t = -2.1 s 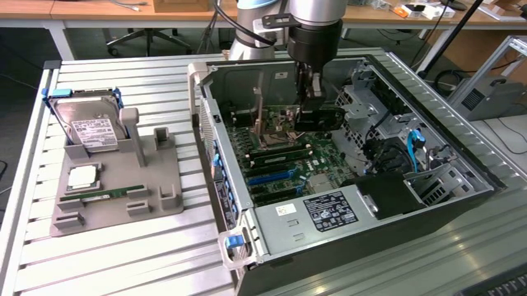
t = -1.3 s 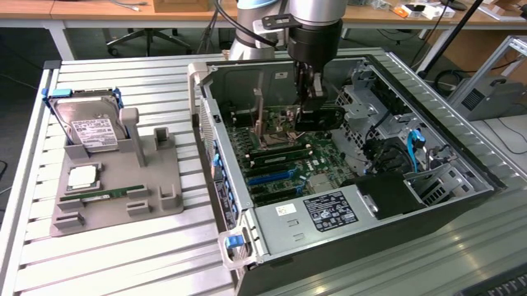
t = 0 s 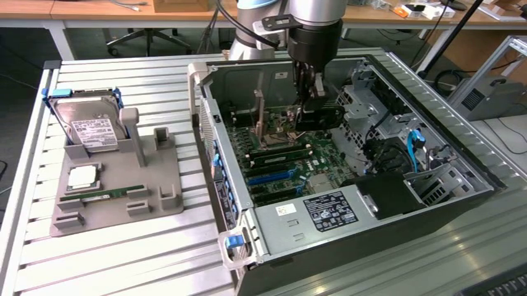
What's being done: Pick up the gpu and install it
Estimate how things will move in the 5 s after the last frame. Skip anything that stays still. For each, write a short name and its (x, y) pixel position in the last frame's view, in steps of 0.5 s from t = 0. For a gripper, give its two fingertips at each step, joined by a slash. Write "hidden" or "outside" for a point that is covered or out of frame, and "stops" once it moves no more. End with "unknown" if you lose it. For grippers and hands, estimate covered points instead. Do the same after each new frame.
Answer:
graphics card: (301, 118) (301, 118) (301, 118) (301, 118) (301, 118) (301, 118) (299, 119) (296, 119) (292, 120) (290, 117) (289, 113)
gripper: (302, 111)/(305, 117) (302, 111)/(305, 117) (303, 111)/(305, 117) (303, 111)/(306, 117) (303, 111)/(306, 117) (303, 111)/(306, 116) (302, 111)/(306, 116) (296, 112)/(300, 118) (294, 113)/(298, 119) (292, 108)/(295, 115) (290, 105)/(293, 112)

